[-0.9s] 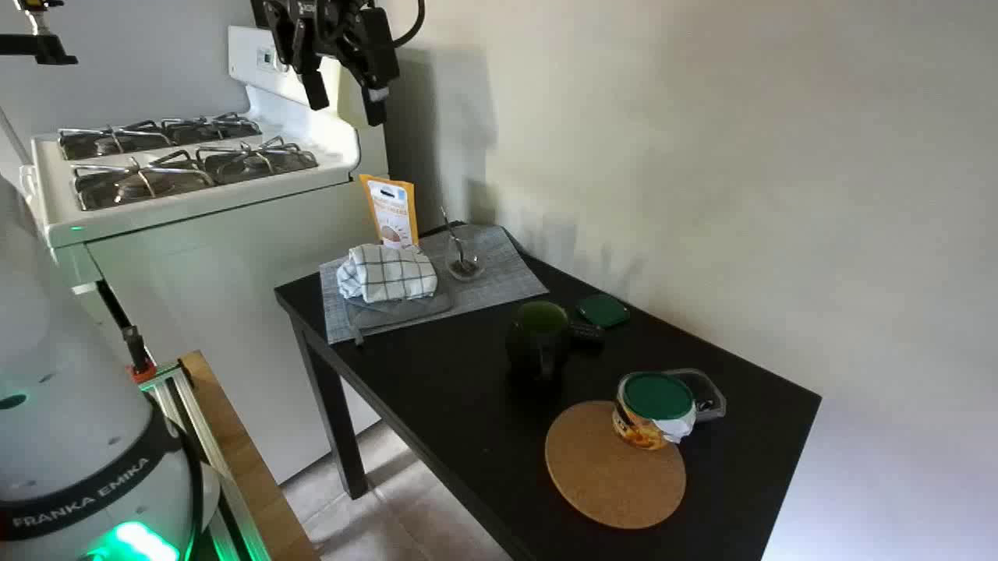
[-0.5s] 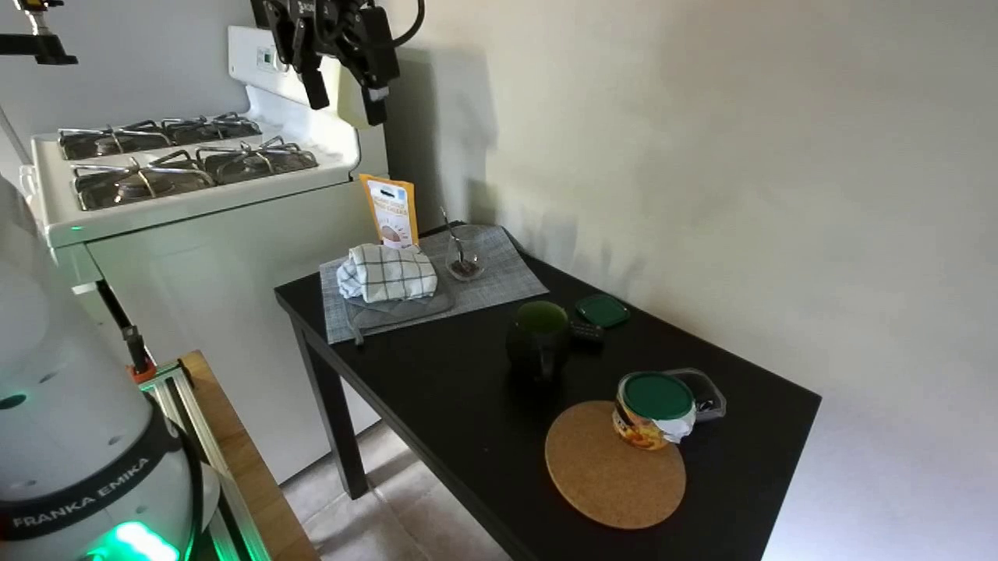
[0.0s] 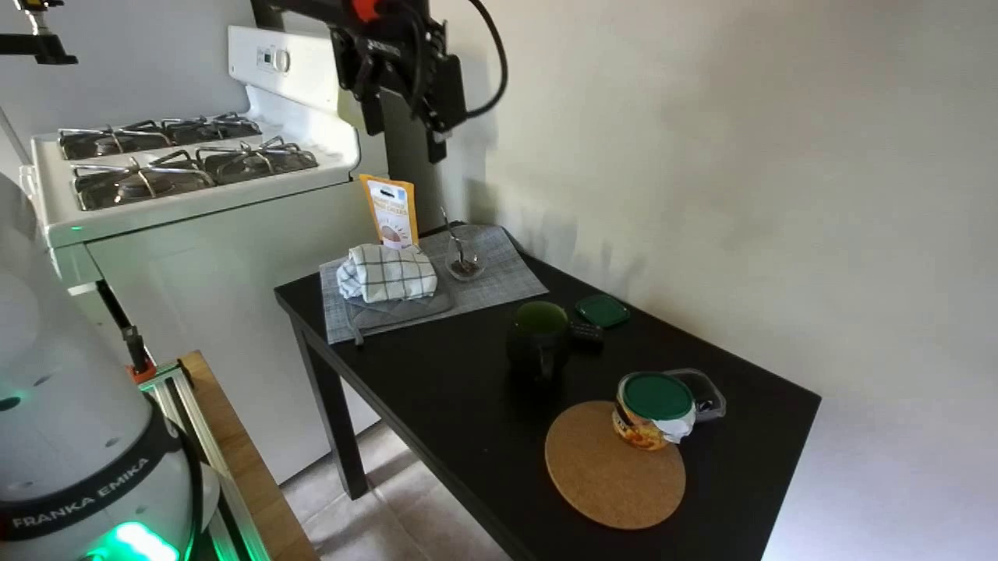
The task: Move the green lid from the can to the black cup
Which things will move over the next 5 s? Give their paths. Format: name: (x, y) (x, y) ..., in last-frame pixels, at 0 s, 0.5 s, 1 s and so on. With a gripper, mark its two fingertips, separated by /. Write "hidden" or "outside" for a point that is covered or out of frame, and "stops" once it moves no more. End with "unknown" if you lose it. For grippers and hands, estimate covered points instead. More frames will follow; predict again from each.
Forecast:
green round lid: (656, 396) (656, 396) (656, 396) (656, 396) (656, 396) (656, 396) (656, 396) (657, 396) (656, 394) (652, 381) (660, 346)
gripper: (441, 163)/(384, 139) (510, 267)/(454, 223) (524, 276)/(472, 231) (604, 335)/(552, 285) (657, 390)/(599, 341) (659, 395)/(603, 347) (693, 416)/(634, 371) (711, 432)/(656, 391) (696, 422)/(667, 398) (680, 406)/(679, 405) (689, 393)/(688, 392)

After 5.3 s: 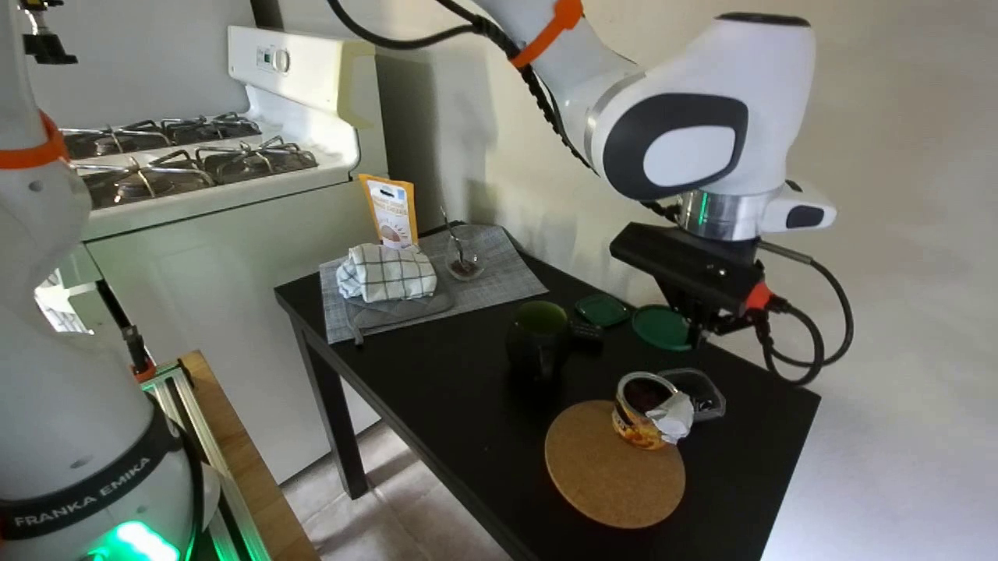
green round lid: (664, 327) (581, 279) (534, 291) (534, 305) (527, 298) (533, 309) (539, 312) (539, 315) (541, 319) stops
gripper: (697, 348)/(696, 347) (605, 291)/(604, 290) (562, 298)/(561, 298) (565, 312)/(563, 311) (552, 308)/(551, 308) (559, 318)/(558, 318) (561, 324)/(560, 323) (556, 329)/(556, 329) (563, 334)/(562, 333) (567, 335)/(564, 333) (580, 334)/(552, 321)

